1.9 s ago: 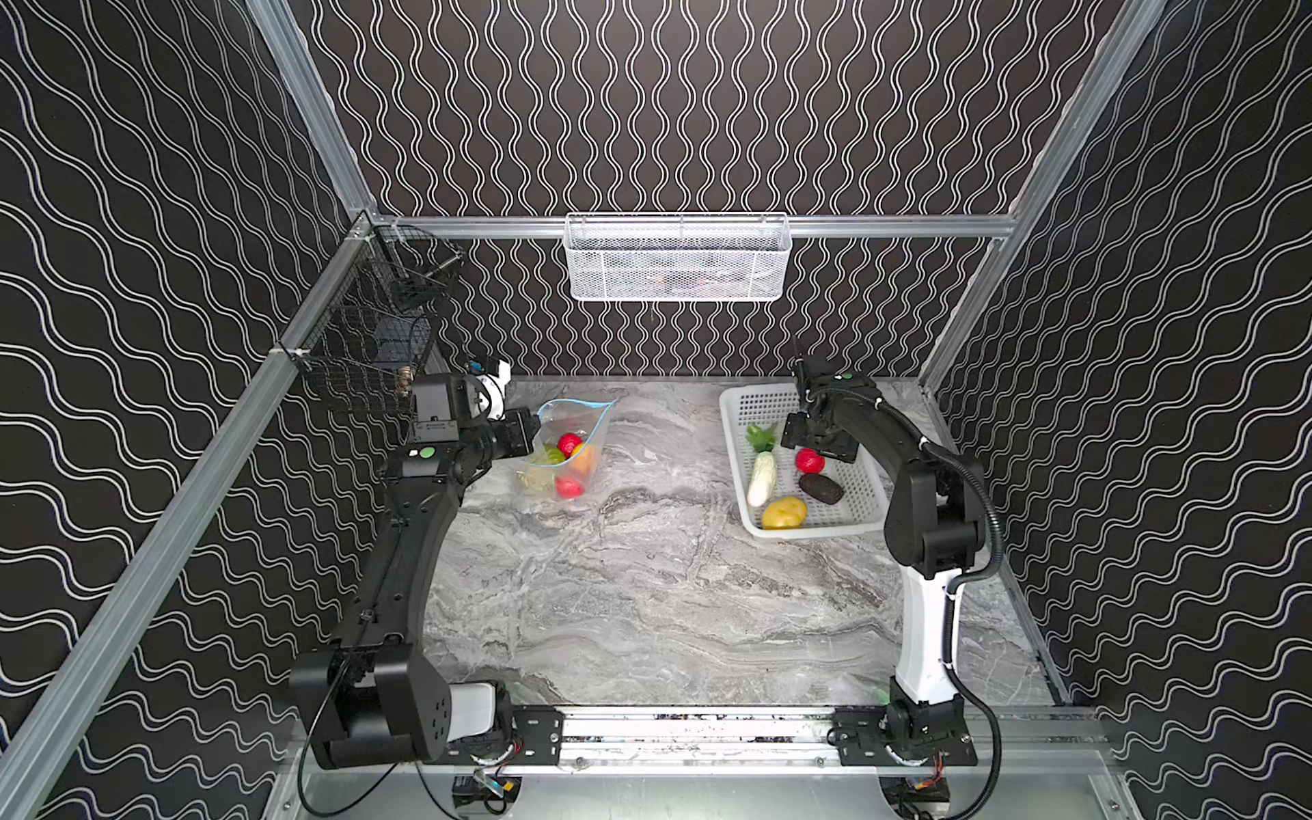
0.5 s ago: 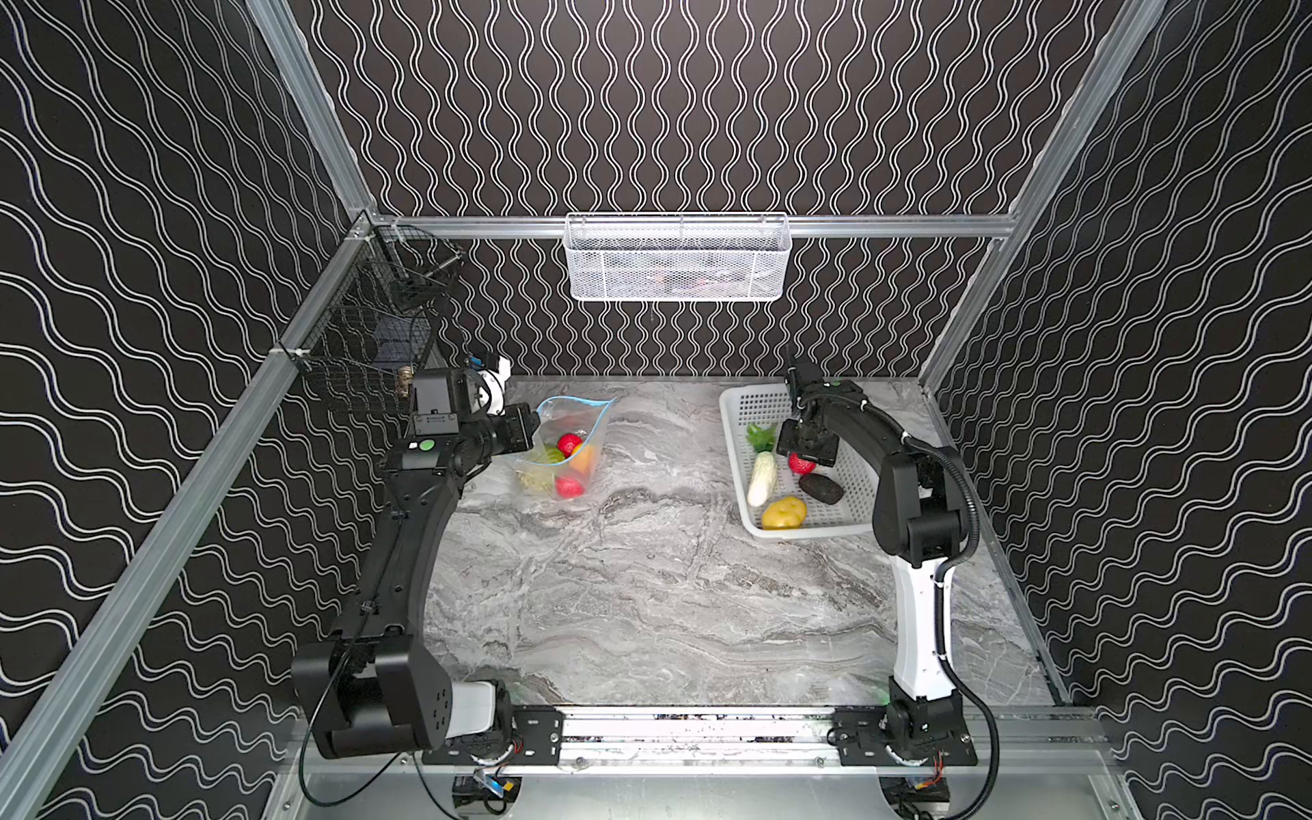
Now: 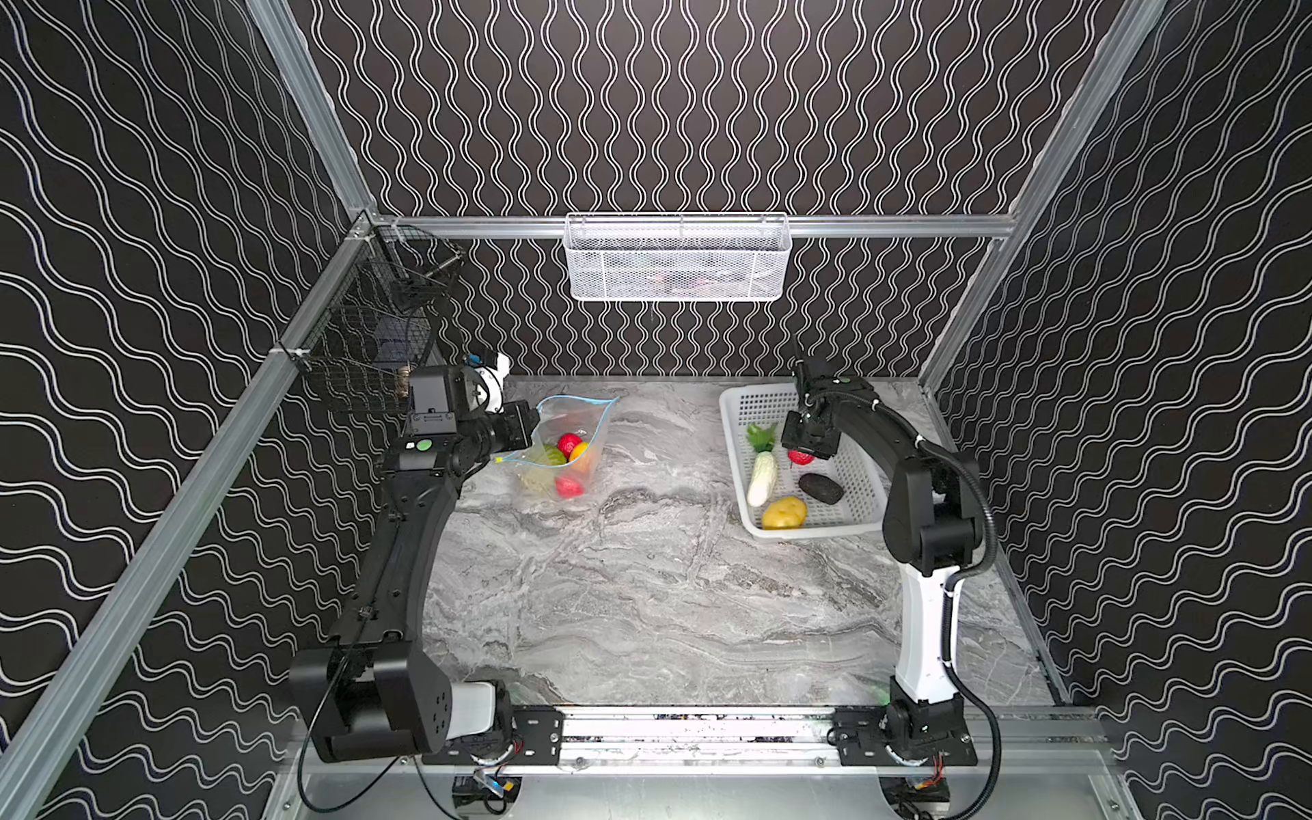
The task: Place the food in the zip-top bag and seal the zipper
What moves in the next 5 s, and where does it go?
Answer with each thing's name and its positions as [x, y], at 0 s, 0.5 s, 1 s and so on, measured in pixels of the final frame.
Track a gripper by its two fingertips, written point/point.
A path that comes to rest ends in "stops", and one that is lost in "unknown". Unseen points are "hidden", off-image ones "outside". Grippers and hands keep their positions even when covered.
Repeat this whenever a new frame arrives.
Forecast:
red tomato: [802, 451] [797, 437] [786, 417] [733, 392] [687, 376] [660, 369] [616, 386] [587, 401] [576, 413] [566, 424] [557, 427]
robot's right gripper: [791, 447]/[811, 451] [789, 429]/[810, 435] [779, 406]/[797, 414] [730, 380]/[747, 386] [676, 371]/[692, 375] [648, 365]/[663, 366] [609, 377]/[624, 375] [562, 408]/[579, 402] [546, 425]/[565, 416] stops

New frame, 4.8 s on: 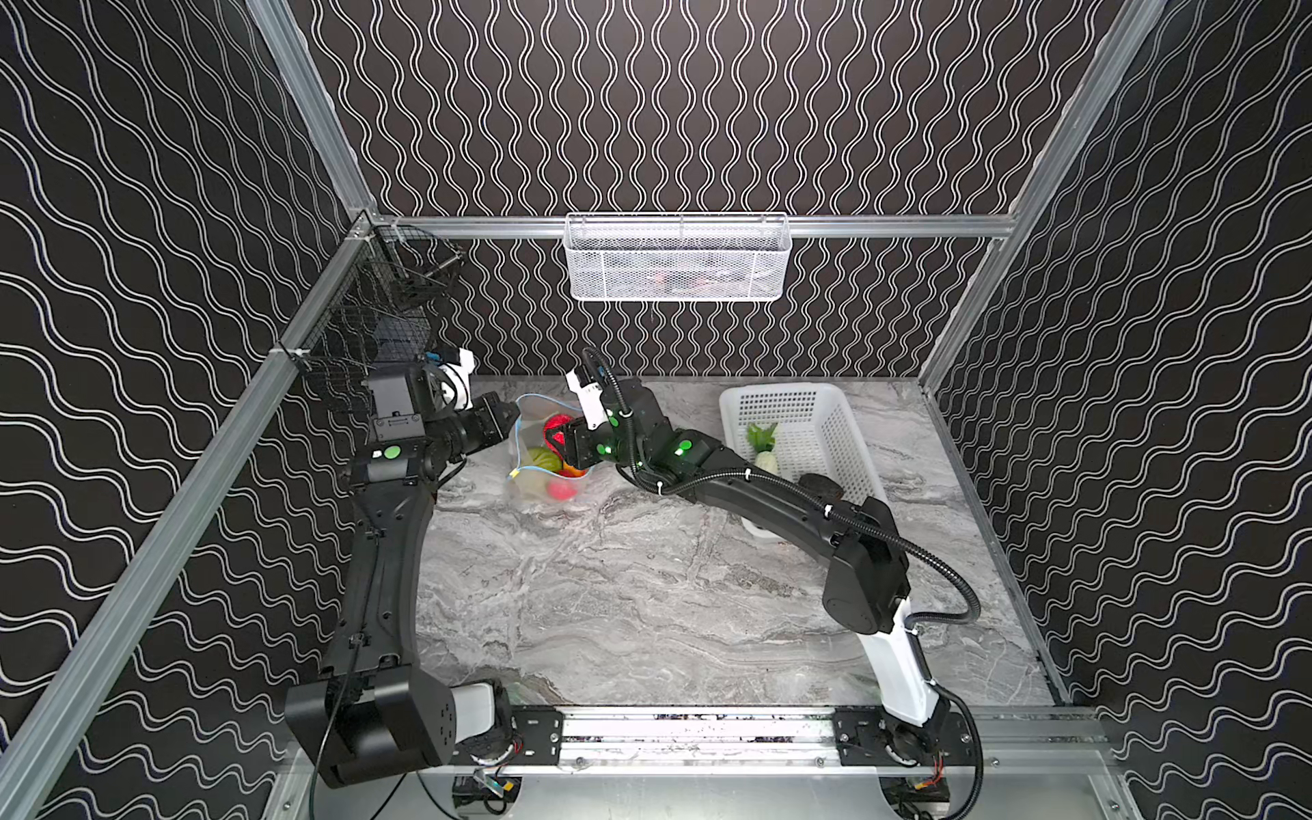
red tomato: [560, 430] [555, 424] [551, 412] [572, 413] [588, 421] [571, 432] [550, 438] stops
robot's right gripper: [548, 435]/[568, 426] [541, 431]/[576, 414] [539, 419]/[583, 397] [557, 411]/[602, 393] [559, 421]/[601, 409] [607, 425]/[642, 418] [617, 403]/[652, 397] [658, 369]/[701, 368] [720, 376]/[769, 374] [739, 407]/[785, 399] [766, 444]/[813, 433]

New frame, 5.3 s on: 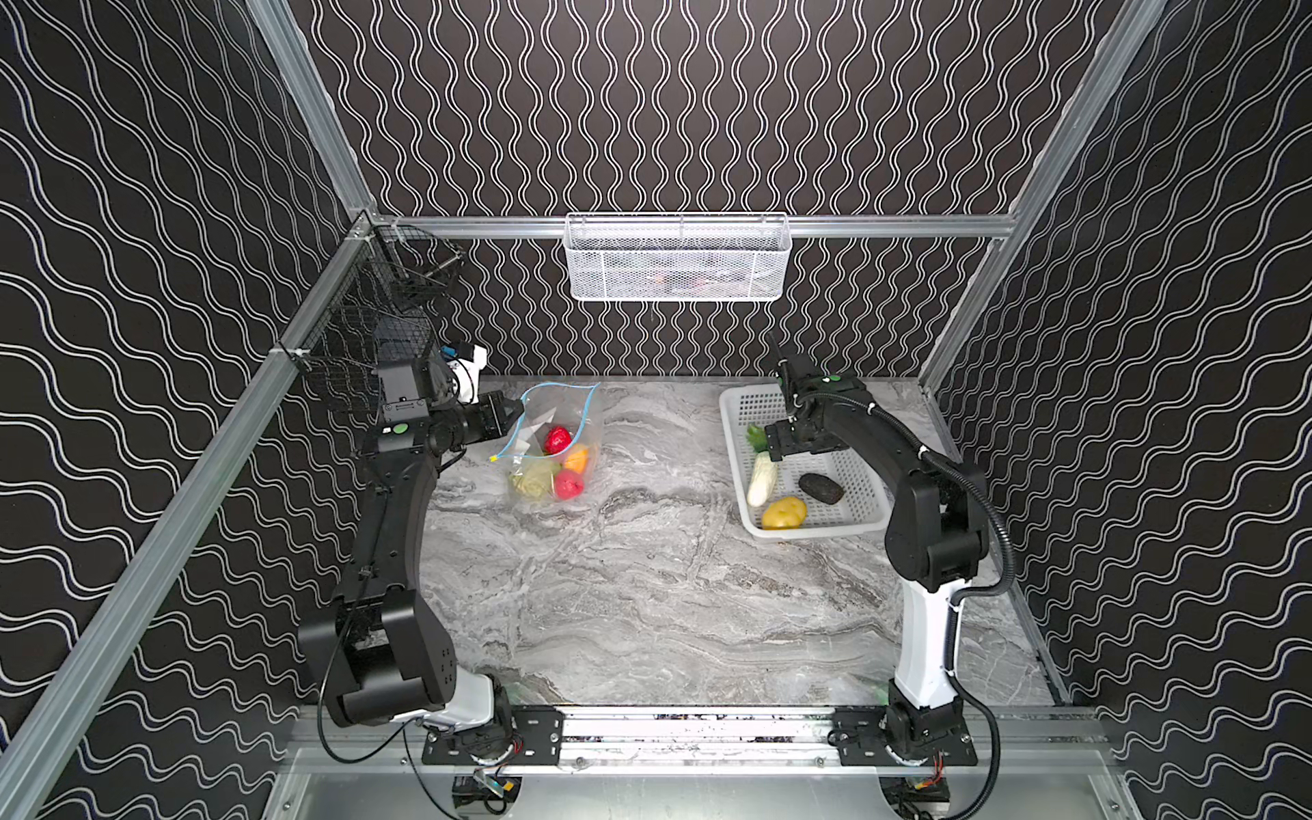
dark avocado: [820, 488] [820, 488] [820, 488] [819, 488] [813, 480] [808, 468] [795, 451] [783, 435] [773, 422] [754, 405] [726, 388]
robot's right gripper: [782, 454]/[828, 443] [798, 471]/[846, 463] [799, 485]/[846, 477] [800, 495]/[838, 490] [799, 488]/[820, 487] [793, 475]/[811, 475] [782, 454]/[801, 455] [769, 442]/[786, 445] [760, 428]/[776, 432] [740, 420]/[756, 422] [709, 398]/[725, 398]

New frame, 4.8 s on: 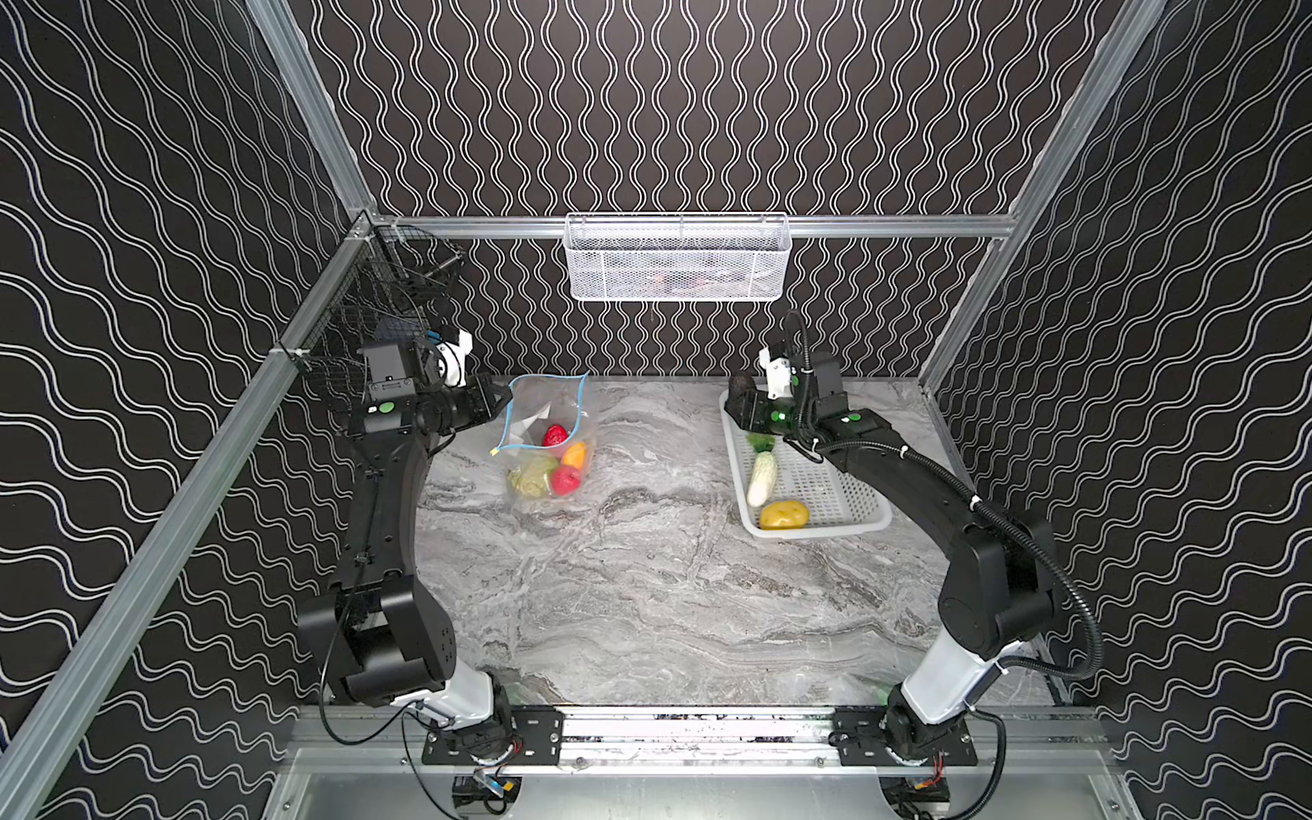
dark avocado: [740, 394] [705, 379] [676, 367] [644, 361] [607, 359] [566, 362] [544, 374] [534, 383] [529, 389] [537, 437] [547, 496]
robot's right gripper: [725, 407]/[741, 408] [689, 388]/[705, 388] [659, 377]/[674, 376] [625, 369]/[639, 368] [589, 375]/[603, 372] [549, 375]/[563, 369] [531, 391]/[545, 385] [522, 405]/[535, 397] [518, 412]/[532, 402] [516, 408]/[537, 393] [516, 394]/[545, 373]

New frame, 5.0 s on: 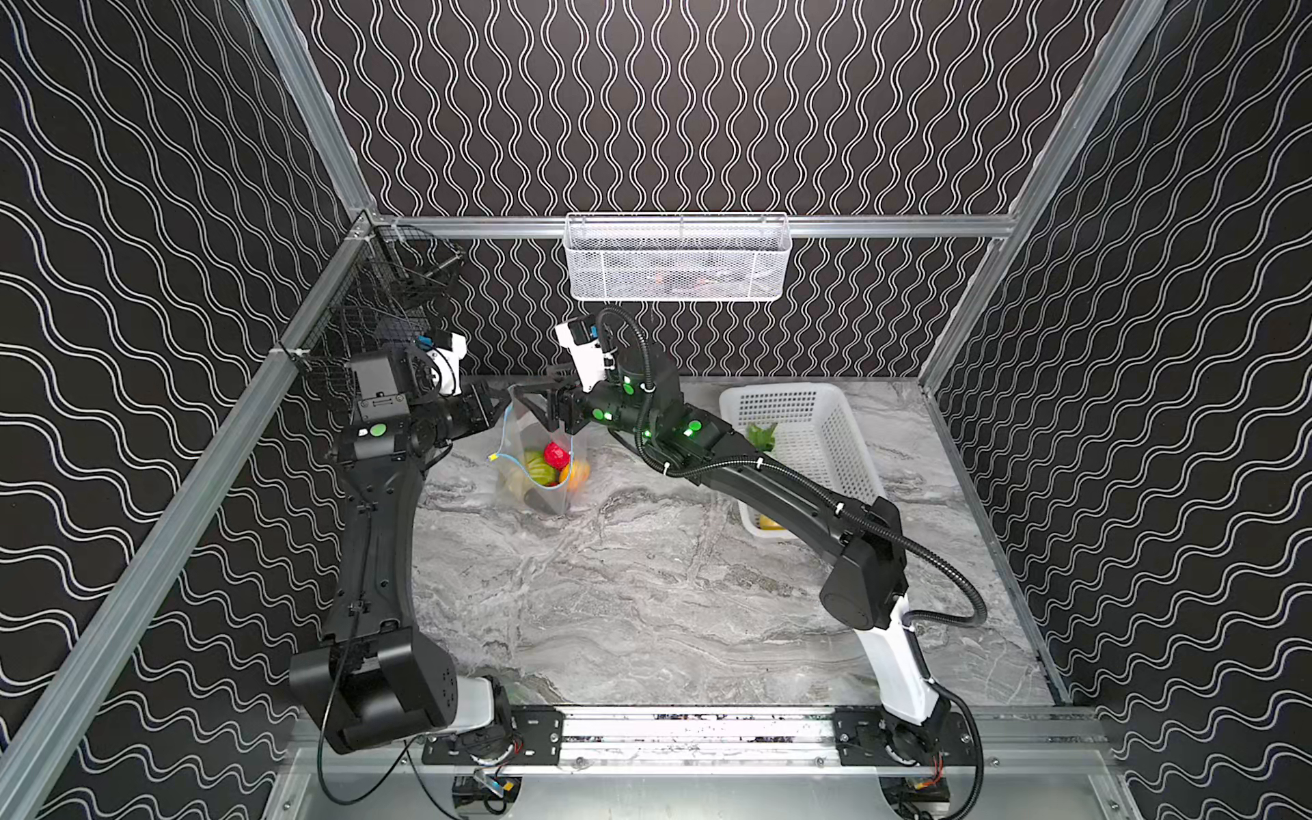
robot's right gripper: [516, 394]/[545, 373] [564, 377]/[602, 359] [610, 376]/[649, 369] [654, 380]/[697, 378] [693, 391]/[739, 391] [729, 401]/[778, 397] [747, 439]/[797, 436] [764, 473]/[813, 470] [761, 491]/[809, 486] [762, 506]/[809, 498] [764, 519]/[810, 511]

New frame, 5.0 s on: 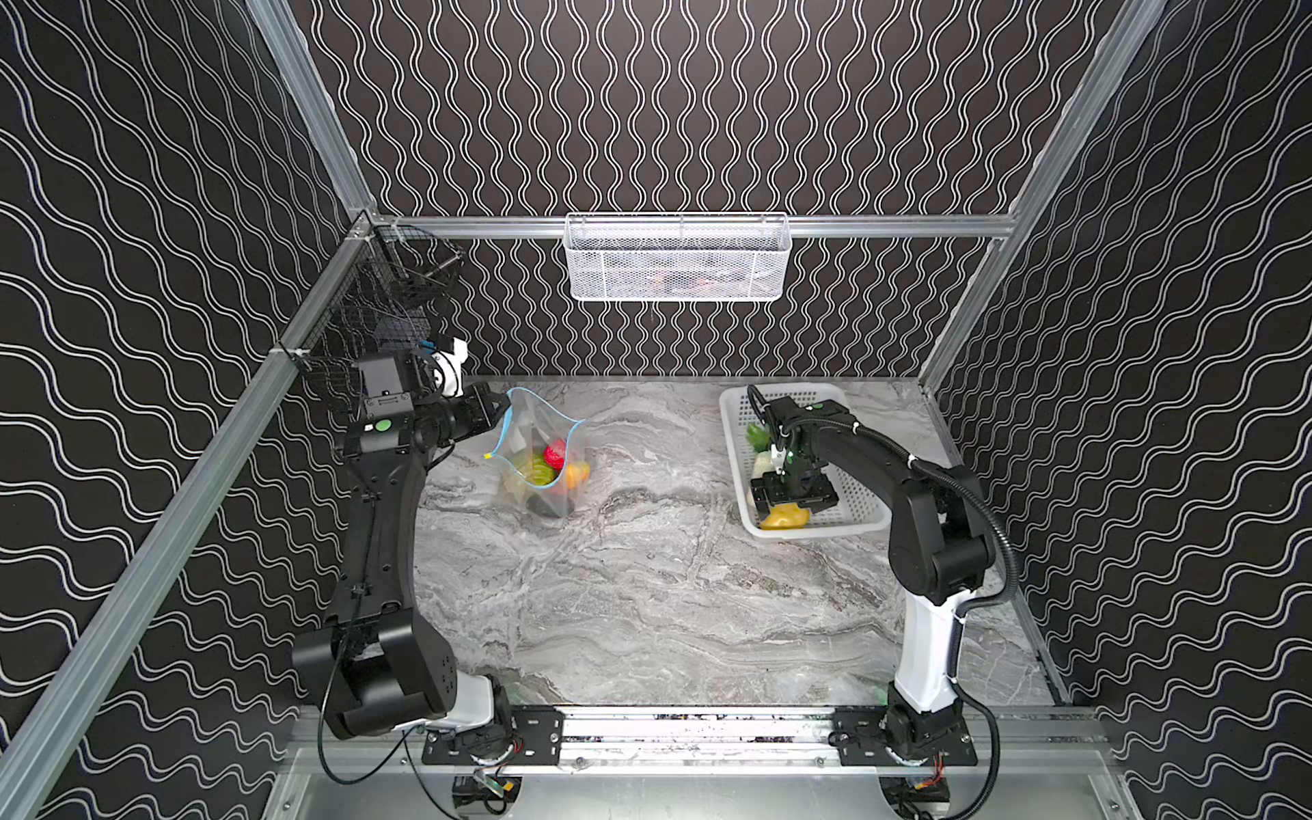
yellow potato: [785, 515] [791, 515] [788, 485] [785, 478] [782, 481] [781, 481] [782, 481] [783, 474] [779, 462] [774, 446] [769, 428]
robot's right gripper: [764, 519]/[810, 511] [770, 521]/[816, 514] [771, 484]/[815, 485] [764, 467]/[809, 469] [764, 473]/[809, 477] [761, 466]/[802, 472] [765, 471]/[797, 475] [768, 472]/[798, 476] [767, 452]/[797, 456] [755, 432]/[783, 440] [756, 410]/[783, 422]

